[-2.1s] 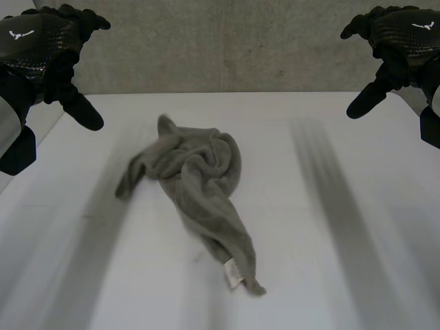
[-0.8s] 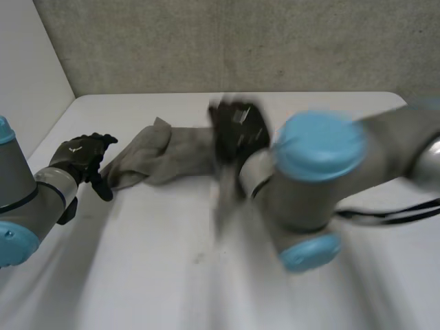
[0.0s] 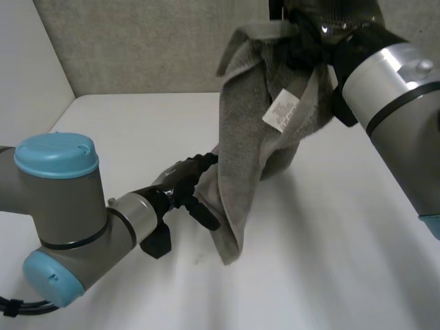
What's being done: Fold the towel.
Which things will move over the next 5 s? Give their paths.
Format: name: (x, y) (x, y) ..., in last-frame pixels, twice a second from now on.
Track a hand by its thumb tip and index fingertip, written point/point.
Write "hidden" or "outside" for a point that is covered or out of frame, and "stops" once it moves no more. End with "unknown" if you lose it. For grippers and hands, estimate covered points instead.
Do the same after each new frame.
grey towel: (257, 129) (261, 155) (259, 145) (262, 149) (265, 156) (265, 161) (247, 199) (221, 69) (250, 176) (243, 179) (234, 183)
left robot hand: (217, 227)/(217, 159) (250, 229)/(238, 179) (178, 150)/(182, 138) (191, 156)/(192, 129) (222, 194)/(220, 161) (196, 172)/(197, 153) (148, 181)/(154, 170) (120, 58)/(124, 40) (169, 204)/(176, 187) (169, 174)/(176, 159) (165, 148)/(171, 134)
right robot hand: (289, 60)/(278, 48) (293, 103)/(278, 80) (305, 91)/(293, 67) (308, 88)/(295, 63) (312, 103)/(299, 80) (309, 120)/(297, 99) (300, 179)/(283, 166) (307, 69)/(298, 48) (317, 162)/(309, 142) (329, 209)/(310, 171) (332, 238)/(308, 191)

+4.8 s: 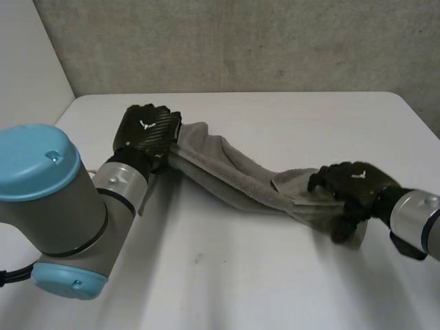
grey towel: (239, 181) (227, 187) (215, 192) (210, 200) (211, 203) (211, 198) (219, 203) (224, 171) (220, 80) (234, 179) (234, 180)
left robot hand: (169, 155)/(175, 142) (158, 138)/(164, 124) (146, 120)/(152, 106) (142, 121)/(148, 106) (138, 129)/(143, 115) (137, 135)/(142, 122) (134, 168)/(141, 155) (125, 161)/(133, 147) (108, 82)/(114, 66) (135, 217)/(144, 200) (135, 228)/(144, 210)
right robot hand: (337, 238)/(310, 189) (326, 239)/(305, 194) (315, 240)/(299, 199) (306, 254)/(294, 212) (302, 258)/(292, 223) (318, 218)/(310, 198) (347, 190)/(339, 174) (360, 152)/(351, 137) (343, 93)/(336, 75) (343, 206)/(334, 195) (357, 200)/(351, 187)

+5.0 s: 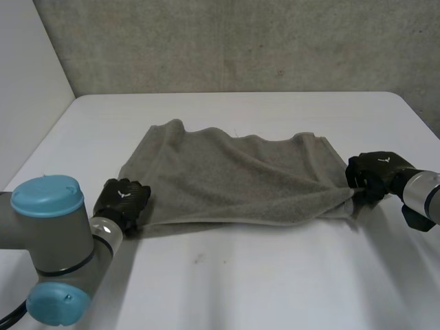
grey towel: (234, 180) (233, 184) (232, 187) (232, 187) (232, 186) (236, 195) (242, 211) (225, 69) (240, 155) (248, 186) (249, 183)
left robot hand: (135, 228)/(144, 210) (126, 241)/(140, 214) (101, 240)/(118, 197) (107, 230)/(120, 190) (109, 216)/(117, 195) (108, 206)/(115, 193) (105, 199)/(113, 186) (75, 74)/(80, 56) (105, 161)/(112, 145) (113, 183)/(120, 167) (107, 175)/(114, 159)
right robot hand: (357, 200)/(351, 187) (355, 204)/(348, 192) (353, 206)/(346, 193) (351, 208)/(344, 195) (351, 208)/(344, 195) (363, 205)/(354, 193) (382, 200)/(370, 188) (381, 83)/(376, 65) (358, 178)/(344, 159) (357, 223)/(337, 196) (359, 249)/(339, 220)

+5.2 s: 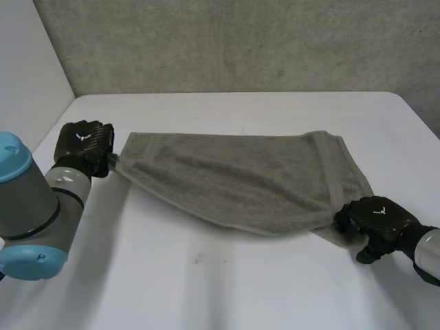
grey towel: (249, 181) (249, 180) (244, 177) (249, 203) (250, 213) (247, 195) (245, 197) (245, 197) (246, 197) (249, 198) (254, 203)
left robot hand: (105, 171)/(111, 156) (107, 175)/(113, 161) (106, 184)/(113, 171) (78, 240)/(90, 226) (109, 214)/(118, 202) (124, 179)/(131, 168) (123, 169)/(137, 113) (112, 182)/(124, 114) (114, 203)/(122, 135) (125, 203)/(134, 135) (150, 197)/(162, 130)
right robot hand: (360, 259)/(340, 229) (360, 246)/(342, 223) (387, 183)/(380, 168) (432, 197)/(425, 183) (393, 183)/(382, 163) (368, 153)/(362, 136) (364, 143)/(355, 96) (381, 180)/(364, 135) (383, 217)/(370, 192) (371, 209)/(361, 190) (342, 209)/(328, 177)

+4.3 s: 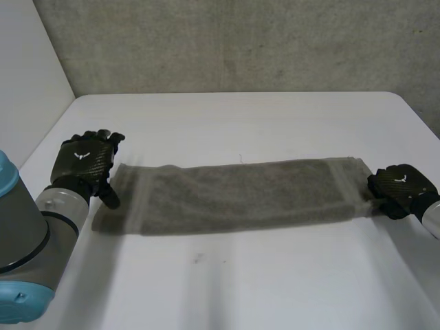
grey towel: (247, 197) (252, 201) (257, 205) (262, 210) (250, 212) (239, 214) (232, 216) (229, 217) stops
left robot hand: (115, 206)/(123, 138) (140, 200)/(151, 132) (165, 194)/(179, 127) (190, 188)/(207, 121) (177, 185)/(190, 116) (163, 183)/(174, 111) (187, 199)/(198, 129) (203, 235)/(215, 171) (147, 164)/(150, 80) (110, 118)/(112, 24) (109, 130)/(116, 39)
right robot hand: (382, 208)/(375, 195) (353, 209)/(341, 182) (324, 210)/(307, 169) (295, 210)/(274, 155) (263, 218)/(238, 168) (232, 225)/(203, 180) (245, 219)/(221, 169) (262, 224)/(244, 171) (305, 144)/(297, 75) (345, 93)/(343, 14) (350, 99)/(349, 22)

